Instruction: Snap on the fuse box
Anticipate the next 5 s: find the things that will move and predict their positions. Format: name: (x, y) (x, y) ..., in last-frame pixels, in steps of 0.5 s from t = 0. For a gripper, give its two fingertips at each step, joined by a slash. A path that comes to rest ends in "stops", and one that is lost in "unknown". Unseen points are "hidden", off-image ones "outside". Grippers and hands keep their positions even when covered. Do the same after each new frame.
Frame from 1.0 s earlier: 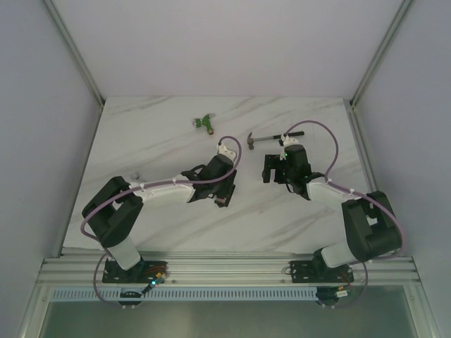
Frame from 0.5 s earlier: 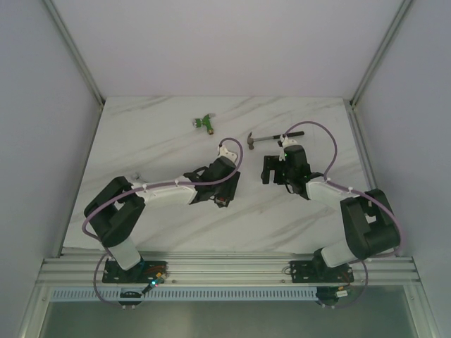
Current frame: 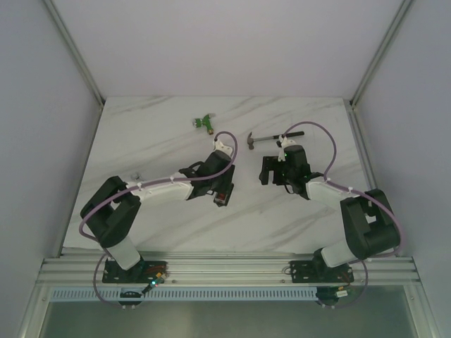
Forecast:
robot's left gripper: (219, 182)/(230, 185) (224, 178)/(232, 180) (215, 184)/(227, 187) (212, 190)/(219, 190) (214, 193)/(219, 193) (220, 194)/(225, 194) (215, 190)/(225, 190) (222, 190)/(226, 189) (214, 190)/(225, 189) (145, 160)/(166, 152) (120, 174)/(142, 166)
robot's right gripper: (261, 176)/(280, 175) (259, 179)/(278, 177) (249, 178)/(264, 175) (230, 177)/(240, 175) (226, 180)/(231, 179) (226, 179)/(230, 178) (229, 181)/(235, 179) (229, 188)/(232, 188) (236, 181)/(246, 178) (295, 153)/(319, 157) (310, 162)/(333, 167)

